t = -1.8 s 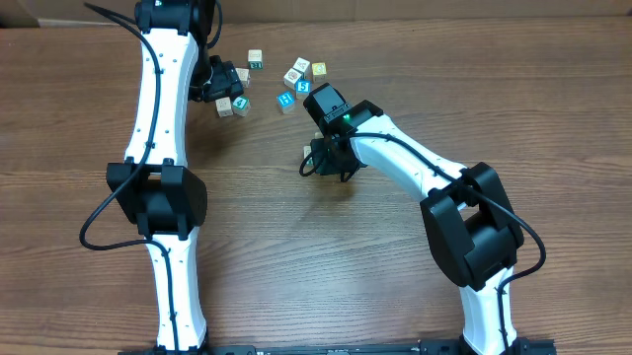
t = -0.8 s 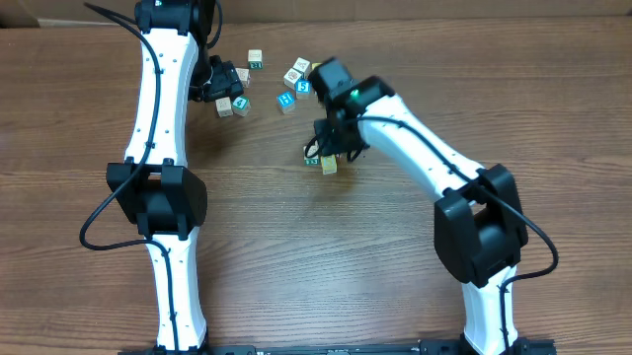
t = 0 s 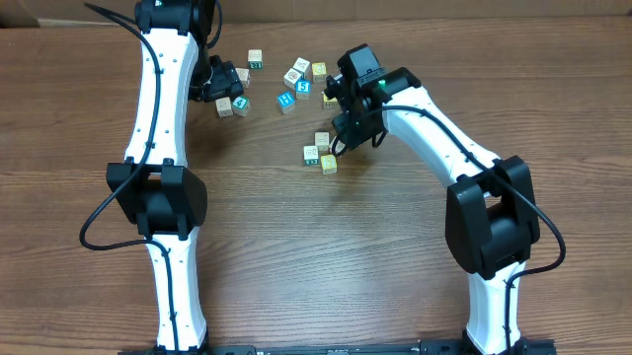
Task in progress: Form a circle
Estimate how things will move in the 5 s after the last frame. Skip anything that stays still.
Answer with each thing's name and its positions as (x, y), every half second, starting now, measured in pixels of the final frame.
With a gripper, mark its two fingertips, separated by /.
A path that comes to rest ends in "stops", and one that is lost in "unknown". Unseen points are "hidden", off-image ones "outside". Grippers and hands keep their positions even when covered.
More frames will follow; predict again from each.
robot's right gripper: (343, 139)/(359, 129) (335, 139)/(350, 128) (335, 145)/(350, 135) (336, 149)/(350, 138) (337, 150)/(351, 140) (339, 150)/(349, 142) (341, 151)/(349, 145) (343, 154)/(351, 149) stops

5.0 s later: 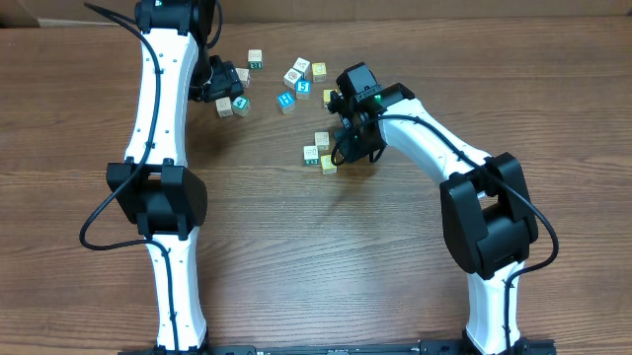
robot's right gripper: (345, 154)/(356, 148) (343, 152)/(357, 145) (341, 147)/(355, 141) (341, 146)/(354, 141) (342, 150)/(355, 145) (342, 151)/(351, 147) (339, 152)/(349, 148) (337, 151)/(350, 147) (337, 143)/(348, 140) (357, 135)/(357, 135) (361, 142)/(361, 142)

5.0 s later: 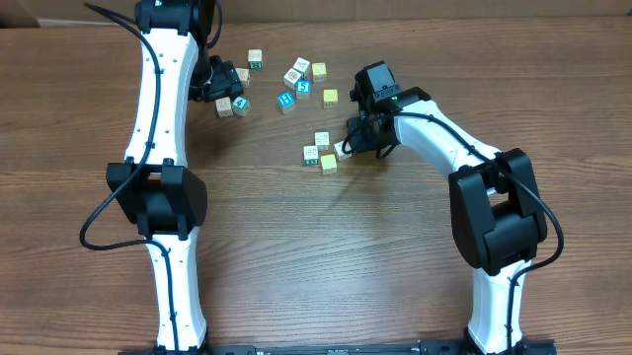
robot's right gripper: (361, 142)/(361, 142) (356, 146)/(356, 146) (351, 149)/(351, 149) (350, 149)/(350, 149) (354, 139)/(354, 139) (353, 155)/(353, 155) (332, 184)/(332, 184) (331, 180)/(331, 180) (331, 183)/(331, 183) (329, 180)/(329, 180) (328, 178)/(328, 178)

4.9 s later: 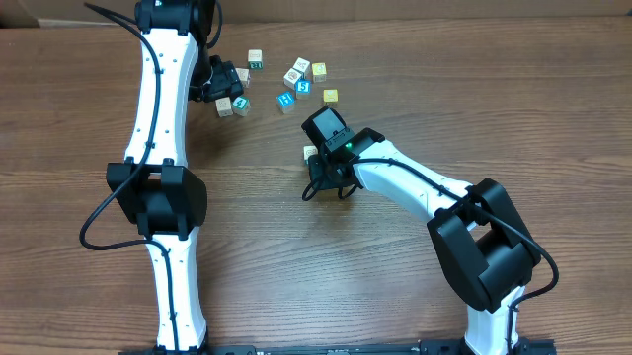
robot's left gripper: (184, 117)/(230, 101) (184, 117)/(230, 101) (183, 117)/(230, 101) (184, 117)/(230, 101) (184, 117)/(230, 101) (184, 117)/(230, 101) (191, 109)/(239, 93) (242, 92)/(306, 86) (222, 85)/(294, 87) (248, 62)/(313, 64) (213, 110)/(265, 105)
robot's right gripper: (328, 178)/(328, 178) (329, 179)/(329, 179) (330, 177)/(330, 177) (348, 141)/(355, 140) (395, 118)/(442, 122) stops

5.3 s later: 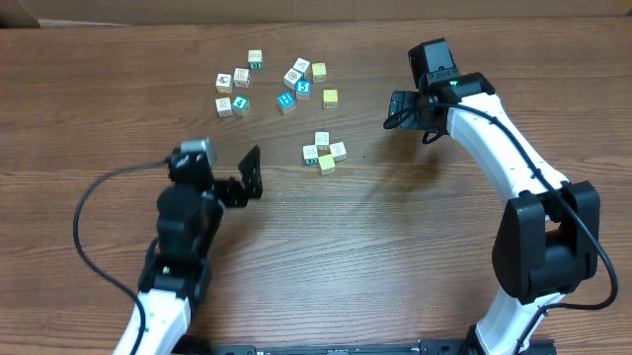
robot's left gripper: (207, 156)/(254, 154) (189, 200)/(233, 194) (182, 222)/(225, 213) (163, 212)/(213, 207) stops
robot's right gripper: (399, 117)/(446, 122) (399, 117)/(446, 122) (399, 117)/(446, 122) (399, 117)/(446, 122) (399, 117)/(446, 122) (399, 117)/(446, 122) (399, 117)/(446, 122) (399, 115)/(445, 120) (401, 154)/(444, 160) (433, 152)/(474, 165) (430, 157)/(470, 167)

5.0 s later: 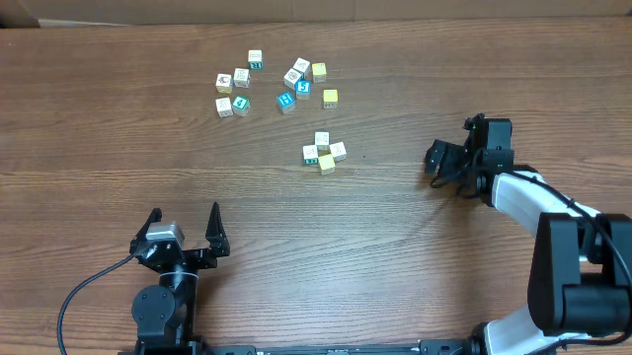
robot's right gripper: (430, 157)/(470, 167) (424, 179)/(465, 182) (426, 211)/(468, 210) (431, 213)/(474, 213) (431, 219)/(474, 219) (431, 223)/(474, 222) (429, 227)/(472, 225) (435, 218)/(480, 215) (449, 200)/(499, 196) stops

